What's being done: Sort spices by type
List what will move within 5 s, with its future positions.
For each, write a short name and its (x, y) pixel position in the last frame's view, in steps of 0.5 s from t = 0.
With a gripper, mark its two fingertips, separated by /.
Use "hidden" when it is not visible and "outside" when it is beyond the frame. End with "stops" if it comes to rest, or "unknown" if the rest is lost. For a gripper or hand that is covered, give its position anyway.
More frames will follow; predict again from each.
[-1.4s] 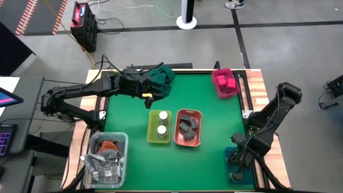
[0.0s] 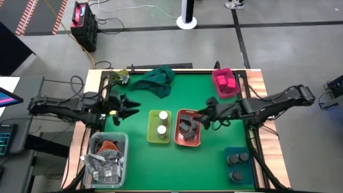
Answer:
robot's left gripper: (142, 105)/(140, 110) (126, 97)/(126, 101) (131, 102)/(131, 103) (135, 106)/(135, 109) stops
robot's right gripper: (191, 119)/(196, 113) (210, 102)/(210, 99) (217, 102)/(216, 100) (216, 105)/(216, 103) stops

